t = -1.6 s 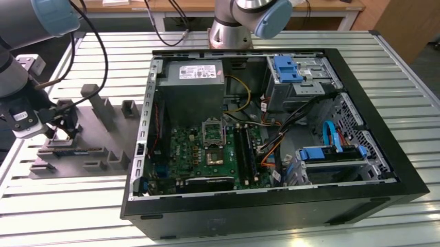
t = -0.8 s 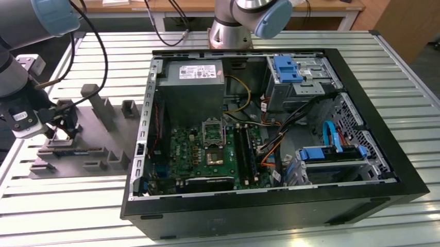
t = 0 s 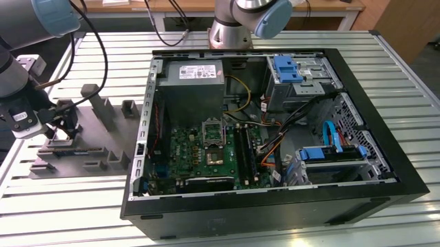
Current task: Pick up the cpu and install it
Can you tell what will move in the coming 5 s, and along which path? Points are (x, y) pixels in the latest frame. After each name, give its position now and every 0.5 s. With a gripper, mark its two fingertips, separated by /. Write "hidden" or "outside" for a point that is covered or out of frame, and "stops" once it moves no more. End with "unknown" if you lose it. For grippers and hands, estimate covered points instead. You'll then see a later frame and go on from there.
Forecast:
silver square CPU: (63, 134) (63, 134) (63, 134) (62, 134) (60, 133) (58, 131) (56, 130) (55, 129) (54, 128) stops
gripper: (75, 138)/(56, 139) (75, 138)/(56, 139) (74, 138)/(57, 139) (74, 139)/(58, 139) (73, 138)/(57, 139) (72, 136)/(56, 137) (70, 134)/(53, 135) (68, 132)/(51, 133) stops

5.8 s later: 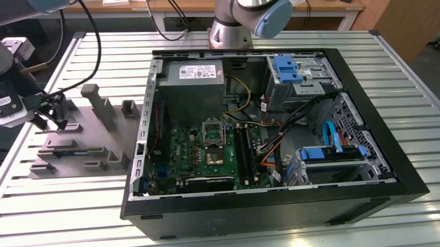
silver square CPU: (50, 125) (49, 124) (48, 123) (46, 121) stops
gripper: (65, 129)/(48, 130) (64, 128)/(47, 129) (64, 128)/(47, 129) (61, 125)/(44, 126) (61, 125)/(43, 125) stops

